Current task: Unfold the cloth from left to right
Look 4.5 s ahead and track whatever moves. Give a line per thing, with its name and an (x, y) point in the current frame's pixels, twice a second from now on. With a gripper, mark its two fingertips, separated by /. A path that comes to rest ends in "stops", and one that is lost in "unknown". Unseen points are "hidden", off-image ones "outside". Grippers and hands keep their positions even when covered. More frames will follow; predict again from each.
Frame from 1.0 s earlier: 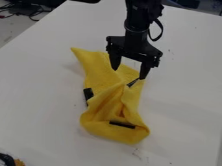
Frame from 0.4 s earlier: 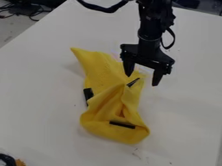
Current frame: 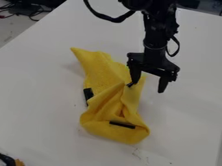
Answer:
yellow cloth with black tape: (112, 98) (111, 98) (111, 98) (111, 99) (114, 98) (123, 97) (133, 95) (140, 94) stops
black robot gripper: (135, 84)/(160, 93) (128, 81)/(153, 90) (128, 73)/(152, 82) (123, 78)/(144, 86) (128, 80)/(144, 85) (145, 77)/(158, 81) (161, 74)/(171, 77) (175, 72)/(183, 74) (176, 72)/(193, 77) (178, 73)/(202, 79)

